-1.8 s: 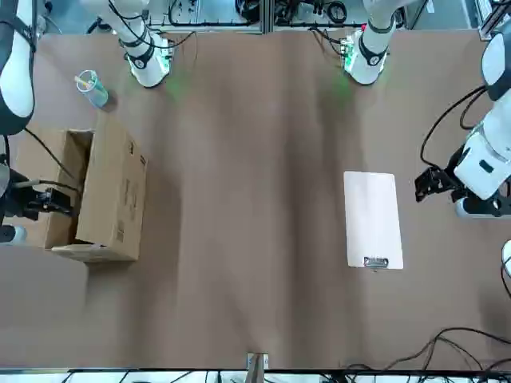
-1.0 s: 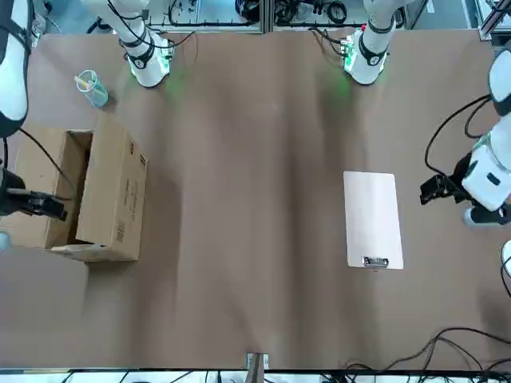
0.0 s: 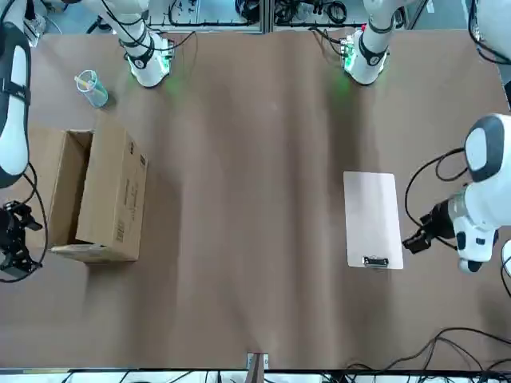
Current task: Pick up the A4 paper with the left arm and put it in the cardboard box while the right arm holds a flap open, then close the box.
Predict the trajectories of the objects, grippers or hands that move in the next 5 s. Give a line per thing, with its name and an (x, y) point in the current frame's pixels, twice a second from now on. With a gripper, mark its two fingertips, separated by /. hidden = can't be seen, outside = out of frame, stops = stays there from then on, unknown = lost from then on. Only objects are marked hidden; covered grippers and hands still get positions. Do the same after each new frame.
brown cardboard box: (93, 194) (93, 194) (93, 194) (93, 194) (93, 194) (93, 194) (93, 193) (98, 193) (134, 190) (179, 186) (214, 187)
white paper with metal clip: (373, 220) (373, 220) (373, 220) (373, 220) (373, 220) (373, 220) (373, 220) (373, 221) (374, 224) (377, 223) (391, 216)
left gripper: (24, 275)/(40, 266) (30, 288)/(46, 278) (20, 284)/(34, 276) (25, 280)/(38, 272) (34, 276)/(46, 266) (43, 271)/(54, 260) (45, 268)/(57, 256) (52, 264)/(65, 252) (91, 258)/(103, 246) (139, 248)/(149, 238) (173, 241)/(184, 232)
right gripper: (411, 253)/(403, 243) (406, 272)/(397, 262) (404, 275)/(394, 264) (397, 277)/(387, 264) (388, 279)/(378, 263) (380, 281)/(370, 263) (377, 277)/(368, 262) (373, 273)/(367, 262) (373, 273)/(367, 264) (375, 272)/(370, 263) (388, 266)/(382, 257)

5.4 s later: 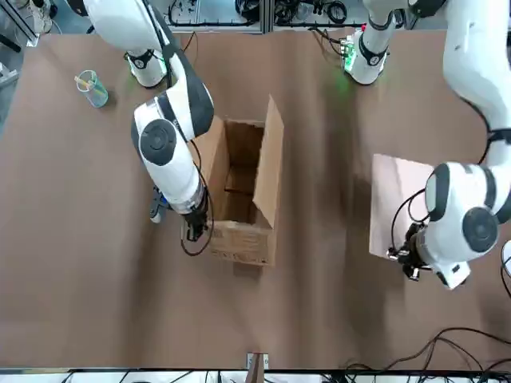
brown cardboard box: (242, 188) (248, 190) stops
white paper with metal clip: (402, 210) (422, 186) (415, 166) (386, 158) (357, 144) (330, 127) (305, 107) (276, 99) (257, 109) (246, 123) (239, 136)
left gripper: (200, 235)/(212, 228) (206, 246)/(217, 239) (214, 252)/(224, 245) (216, 254)/(225, 248) (220, 248)/(227, 245) (193, 243)/(200, 240) (146, 239)/(154, 233) (89, 228)/(95, 221) (64, 219)/(68, 211) (64, 213)/(67, 205) (65, 207)/(66, 199)
right gripper: (398, 261)/(391, 253) (410, 232)/(403, 224) (401, 213)/(394, 205) (378, 208)/(371, 201) (352, 195)/(345, 188) (326, 175)/(319, 168) (301, 150)/(293, 142) (274, 139)/(266, 131) (255, 147)/(247, 139) (242, 160)/(233, 153) (232, 172)/(224, 166)

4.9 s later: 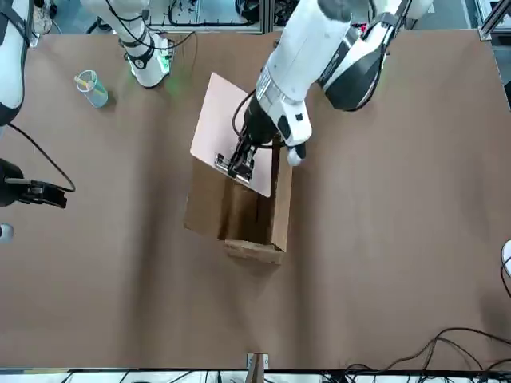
white paper with metal clip: (237, 135) (244, 142) (251, 149) (255, 164) (256, 175) (254, 179) (253, 179) (253, 183) (254, 187) (255, 192) (254, 193)
left gripper: (65, 207)/(66, 199) (65, 207)/(67, 199) (66, 207)/(68, 199) (66, 207)/(68, 199) (66, 207)/(68, 199) (67, 207)/(68, 199) (67, 207)/(69, 199) (68, 208)/(69, 200) (69, 208)/(70, 200) (69, 208)/(71, 200) (102, 195)/(102, 187)
right gripper: (231, 170)/(223, 164) (237, 182)/(229, 176) (243, 195)/(235, 188) (249, 205)/(240, 201) (249, 215)/(240, 211) (247, 218)/(238, 214) (246, 217)/(237, 214) (249, 222)/(240, 219) (254, 228)/(245, 225) (258, 234)/(250, 231) (263, 226)/(255, 220)

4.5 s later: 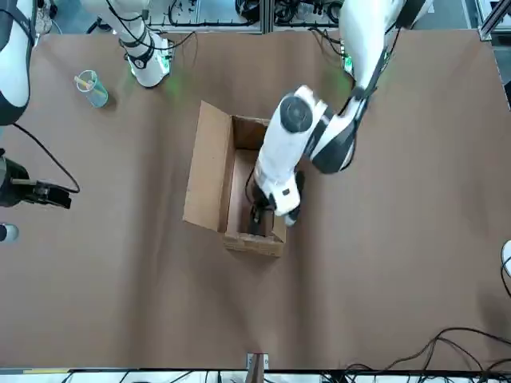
left gripper: (69, 208)/(71, 200) (102, 195)/(102, 187) (134, 182)/(133, 173) (165, 173)/(163, 163) (187, 173)/(185, 164) (201, 168)/(198, 159) (211, 167)/(209, 158) (226, 169)/(224, 161) (241, 172)/(239, 164) (245, 174)/(243, 166) (246, 175)/(244, 167)
right gripper: (258, 234)/(250, 231) (263, 226)/(255, 220) (268, 218)/(260, 209) (270, 214)/(262, 201) (267, 216)/(259, 202) (286, 204)/(278, 190) (306, 199)/(299, 185) (291, 207)/(284, 194) (276, 215)/(270, 203) (273, 216)/(267, 205) (274, 219)/(269, 208)

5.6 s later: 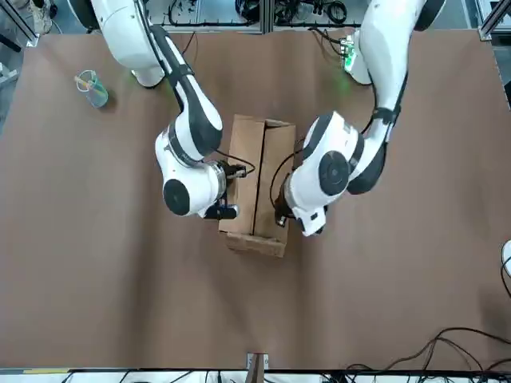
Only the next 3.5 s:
left gripper: (246, 176)/(244, 168) (247, 176)/(245, 168) (239, 175)/(237, 167) (192, 182)/(193, 172) (114, 191)/(115, 180) (54, 189)/(54, 180) (38, 178)/(39, 169) (50, 176)/(52, 167)
right gripper: (282, 226)/(276, 217) (314, 228)/(306, 220) (377, 238)/(369, 228) (418, 218)/(413, 209) (423, 193)/(420, 184) (417, 181)/(415, 171) stops

